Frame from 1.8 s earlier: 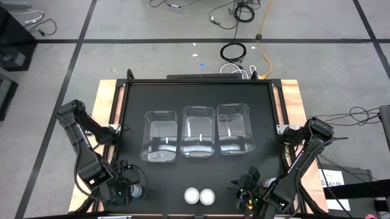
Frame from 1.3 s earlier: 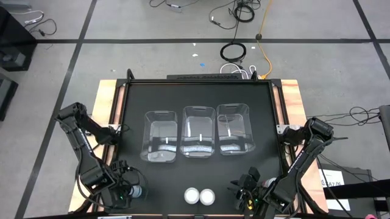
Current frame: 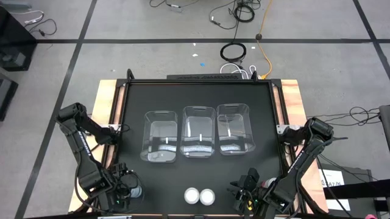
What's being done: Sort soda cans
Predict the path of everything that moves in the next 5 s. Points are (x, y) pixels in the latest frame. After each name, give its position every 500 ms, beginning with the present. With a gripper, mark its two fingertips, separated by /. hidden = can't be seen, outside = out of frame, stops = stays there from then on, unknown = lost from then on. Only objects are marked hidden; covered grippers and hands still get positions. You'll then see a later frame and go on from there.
slim pale blue can: (132, 191) (132, 191) (132, 191) (132, 191) (132, 191) (132, 191) (132, 189) (137, 177) (146, 150) (156, 130) (165, 123)
robot's left gripper: (130, 181)/(131, 199) (131, 180)/(132, 198) (130, 180)/(131, 198) (130, 180)/(131, 198) (130, 182)/(131, 197) (130, 183)/(131, 196) (130, 180)/(132, 193) (132, 169)/(133, 182) (142, 142)/(146, 153) (153, 124)/(158, 134) (164, 116)/(168, 126)

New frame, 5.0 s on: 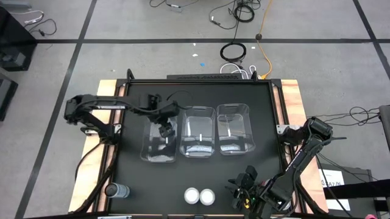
robot's left gripper: (164, 116)/(168, 126) (166, 112)/(171, 122) (168, 115)/(173, 125) (168, 116)/(173, 125) (167, 115)/(172, 126) (162, 115)/(169, 126) (145, 117)/(153, 127) (126, 129)/(137, 137) (117, 149)/(127, 160) (111, 169)/(121, 181) (113, 177)/(121, 190)

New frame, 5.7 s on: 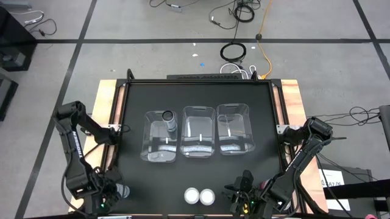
slim pale blue can: (117, 190) (117, 190) (117, 190) (118, 187) (126, 176) (137, 157) (146, 138) (151, 130) (154, 129) (157, 127) (158, 127)
robot's left gripper: (109, 185)/(117, 198) (110, 184)/(119, 197) (112, 185)/(118, 195) (112, 183)/(118, 194) (118, 170)/(123, 179) (128, 149)/(132, 158) (139, 132)/(144, 140) (148, 122)/(154, 131) (148, 115)/(155, 123) stops

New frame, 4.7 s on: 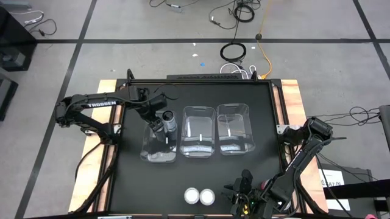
robot's left gripper: (151, 115)/(157, 123) (151, 114)/(158, 123) (152, 114)/(159, 123) (152, 113)/(158, 122) (151, 112)/(159, 123) (149, 114)/(157, 125) (148, 110)/(157, 121) (141, 123)/(148, 135) (153, 157)/(155, 174) (156, 160)/(155, 178) (157, 160)/(155, 179)
robot's right gripper: (222, 194)/(224, 188) (222, 194)/(224, 188) (222, 194)/(224, 188) (222, 194)/(224, 188) (222, 194)/(224, 188) (222, 194)/(224, 188) (222, 194)/(224, 188) (222, 194)/(224, 188) (222, 194)/(224, 188) (218, 188)/(220, 182) (215, 185)/(218, 179)

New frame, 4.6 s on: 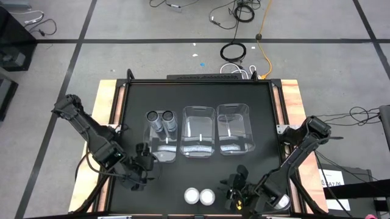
robot's right gripper: (218, 189)/(220, 183) (215, 186)/(218, 180) (212, 186)/(217, 175) (211, 189)/(216, 174) (209, 187)/(216, 172) (211, 190)/(218, 173) (209, 200)/(214, 182) (206, 201)/(213, 182) (206, 206)/(212, 187) stops

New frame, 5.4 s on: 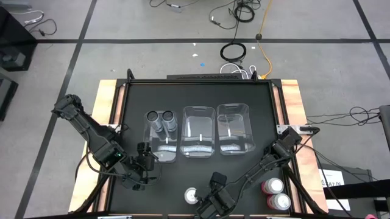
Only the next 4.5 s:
robot's right gripper: (206, 201)/(210, 188) (208, 199)/(212, 186) (211, 193)/(215, 179) (204, 167)/(210, 154) (198, 142)/(203, 130) (195, 132)/(199, 122) (191, 123)/(195, 114) stops

